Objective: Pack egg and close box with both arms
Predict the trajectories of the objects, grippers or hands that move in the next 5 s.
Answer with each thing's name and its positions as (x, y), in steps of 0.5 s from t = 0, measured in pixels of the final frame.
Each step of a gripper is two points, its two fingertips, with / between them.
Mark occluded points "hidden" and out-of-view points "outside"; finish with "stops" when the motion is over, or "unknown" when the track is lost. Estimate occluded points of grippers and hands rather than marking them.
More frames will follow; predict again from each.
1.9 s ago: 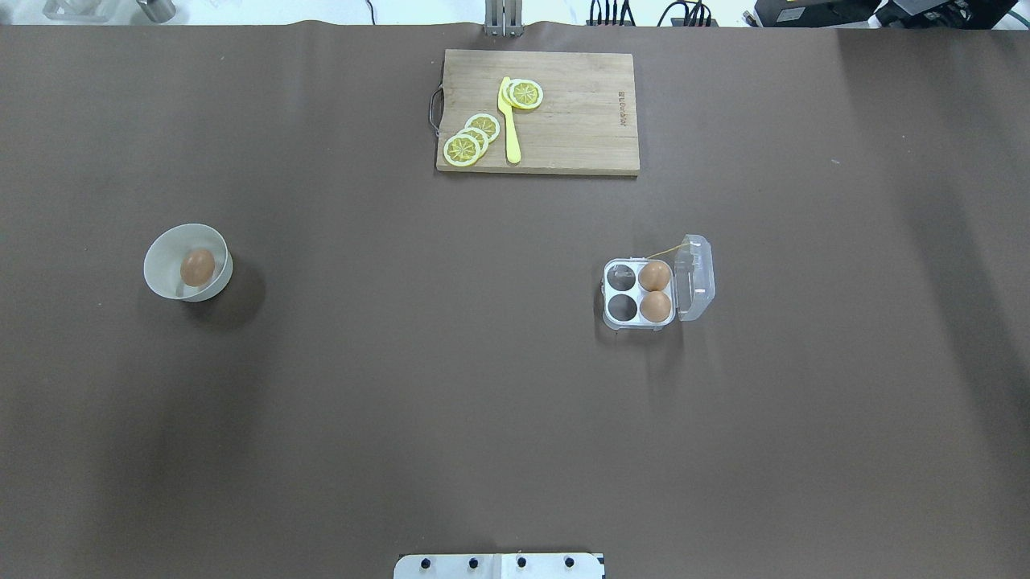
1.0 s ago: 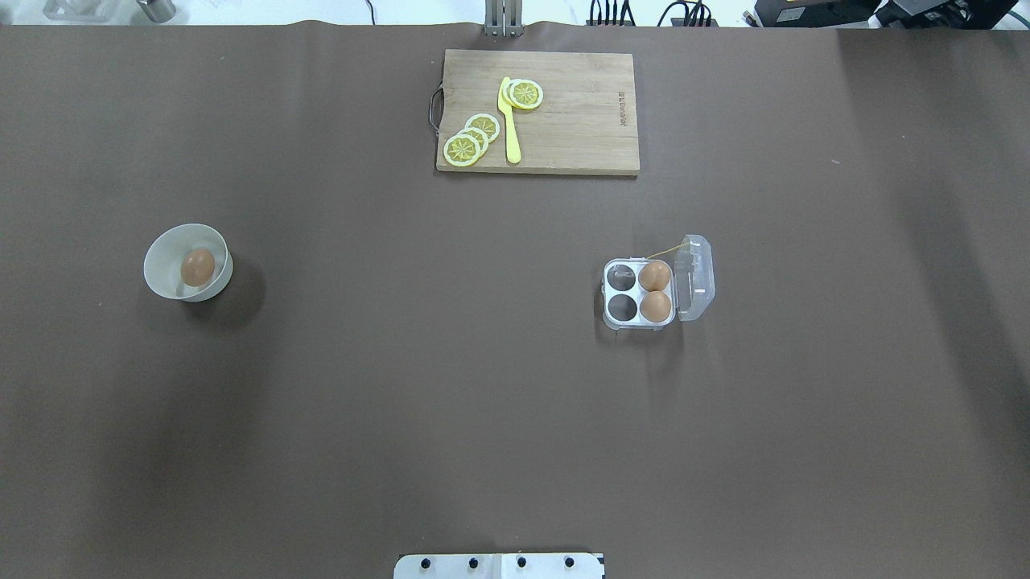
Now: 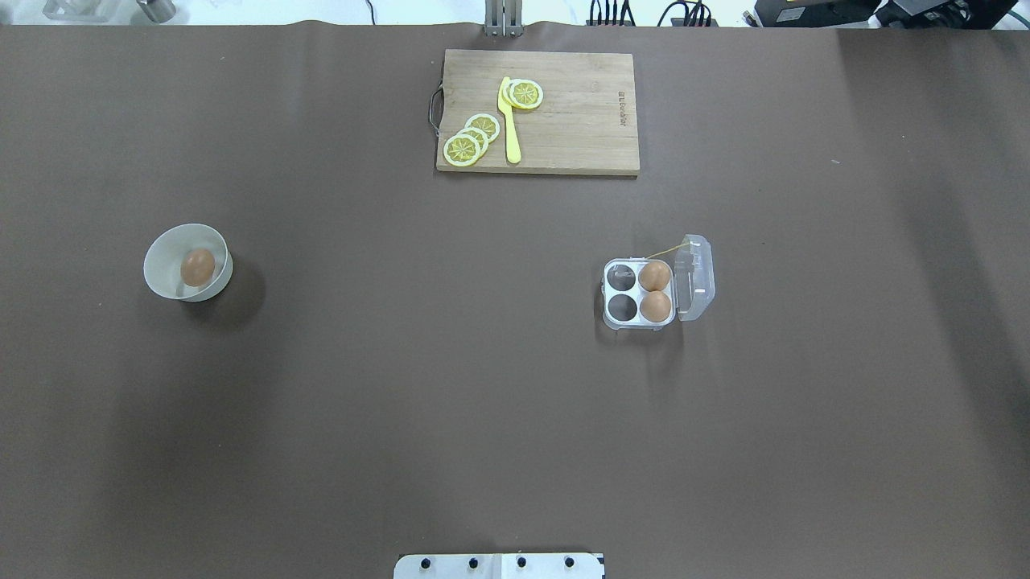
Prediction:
robot's left gripper: outside outside outside outside (3, 210)/(72, 205) (69, 218)/(136, 213) (109, 230)/(173, 225) (130, 246)/(189, 243) (154, 260)/(206, 259) (167, 256)/(216, 257) (171, 256)/(218, 257)

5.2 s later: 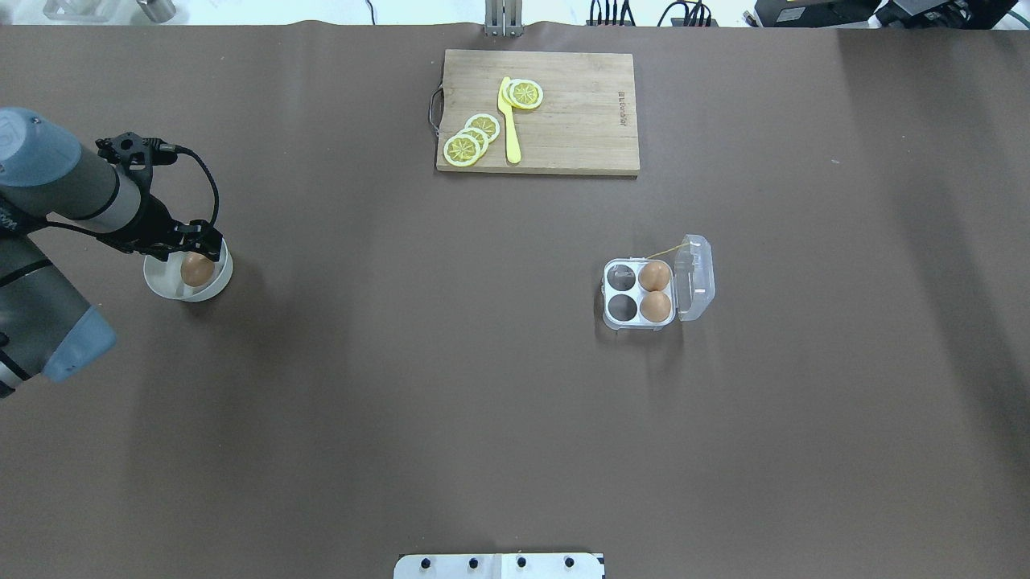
brown egg: (196, 267) (196, 267) (194, 268) (188, 267) (188, 267) (195, 268) (193, 265) (179, 263) (178, 251) (303, 245) (434, 244)
robot's left gripper: (171, 257)/(218, 257) (173, 261)/(220, 261) (169, 269)/(216, 270) (173, 276)/(219, 277) (175, 276)/(220, 277) (178, 276)/(218, 278) (188, 273)/(216, 274) (172, 274)/(201, 275) (166, 262)/(196, 262) (281, 180)/(310, 178) (426, 204)/(455, 204)

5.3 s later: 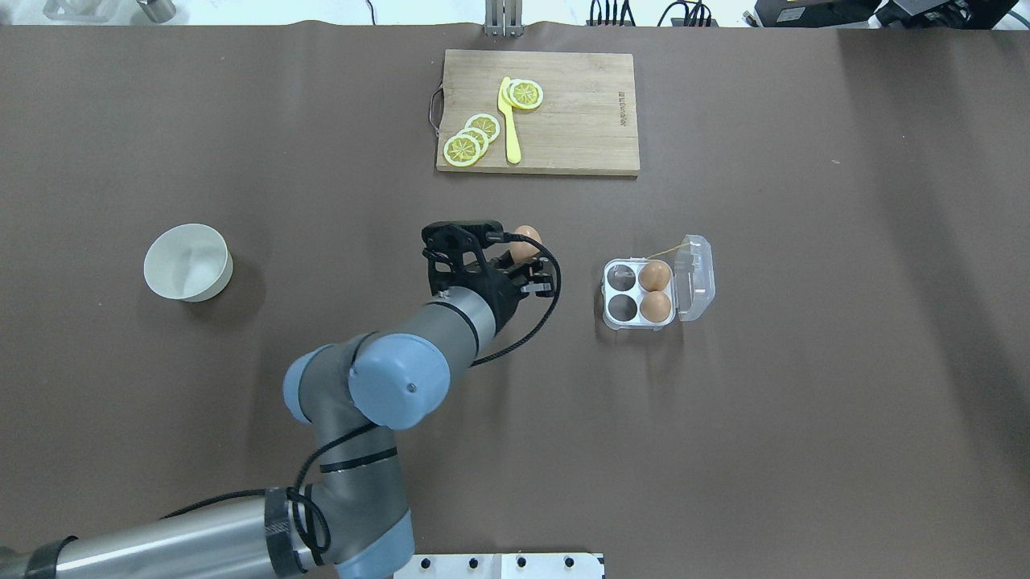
brown egg: (525, 243) (577, 253) (610, 270) (622, 281) (625, 277) (628, 272) (627, 280) (624, 294) hidden hidden (623, 306)
robot's left gripper: (511, 252)/(540, 253) (574, 265)/(604, 265) (595, 283)/(625, 284) (616, 298)/(647, 300) (622, 297)/(652, 299) (618, 285)/(648, 286) (616, 282)/(648, 283) (598, 289)/(658, 292) (587, 275)/(649, 276) (519, 234)/(584, 234) (435, 175)/(506, 168)
robot's right gripper: outside outside outside outside outside outside outside outside outside outside (1001, 184)/outside

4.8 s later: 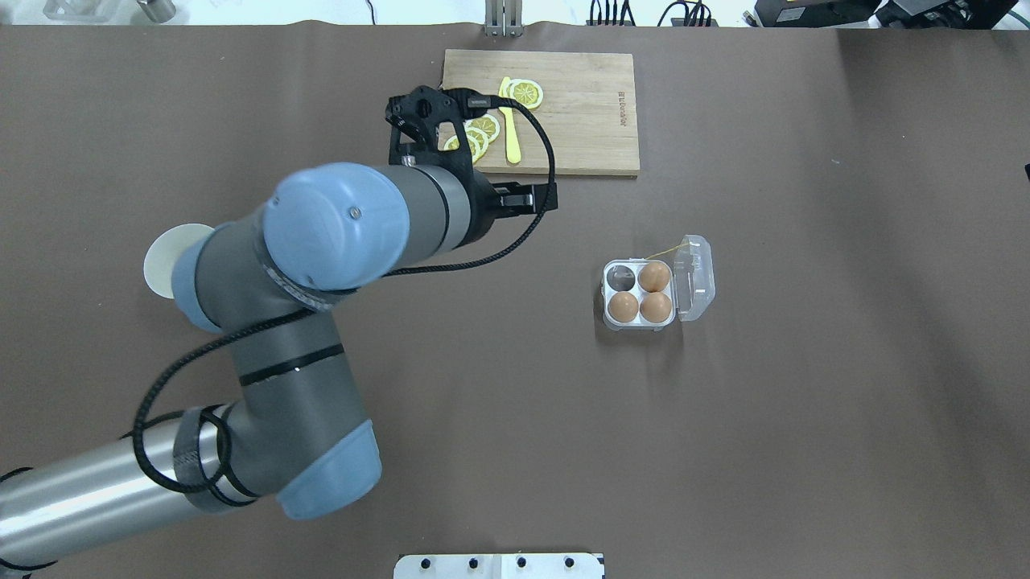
robot's left gripper: (474, 200)/(544, 197) (393, 159)/(463, 149) (378, 148)/(449, 136) (379, 147)/(449, 135) (378, 142)/(449, 129) (373, 134)/(446, 120) (359, 141)/(431, 127) (278, 157)/(347, 145) (151, 179)/(222, 180) (52, 209)/(125, 214) outside
robot's right gripper: outside (957, 190)/(960, 190) (865, 222)/(865, 222) (795, 254)/(795, 254) (728, 278)/(728, 278) (634, 290)/(634, 290) (543, 274)/(543, 274) (536, 202)/(568, 217) (669, 147)/(731, 160) (790, 152)/(857, 145) (977, 147)/outside

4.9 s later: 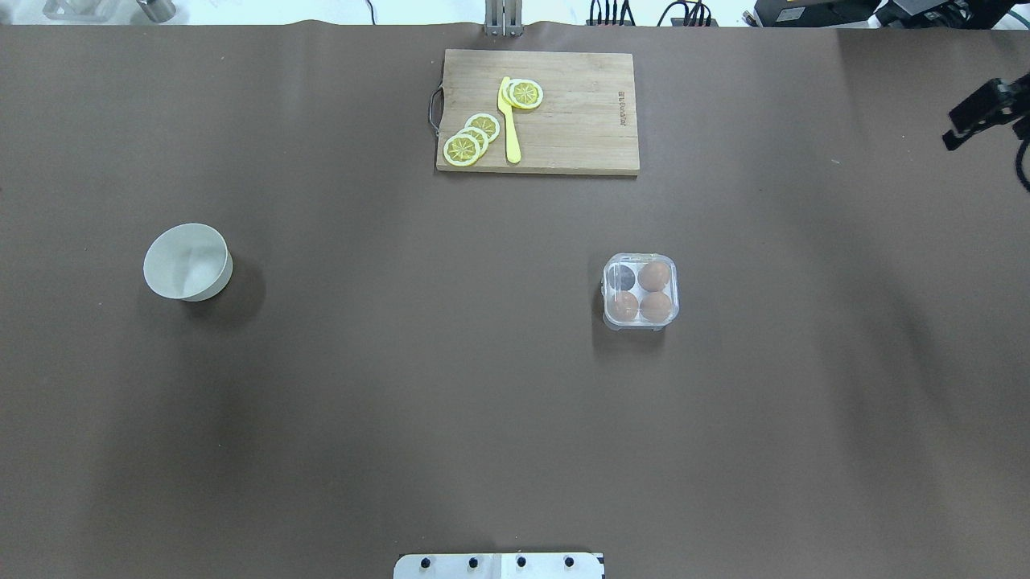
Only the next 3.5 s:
robot's left gripper: outside/(1, 197) outside outside outside outside stops
robot's right gripper: (944, 147)/(1009, 137) outside outside outside stops

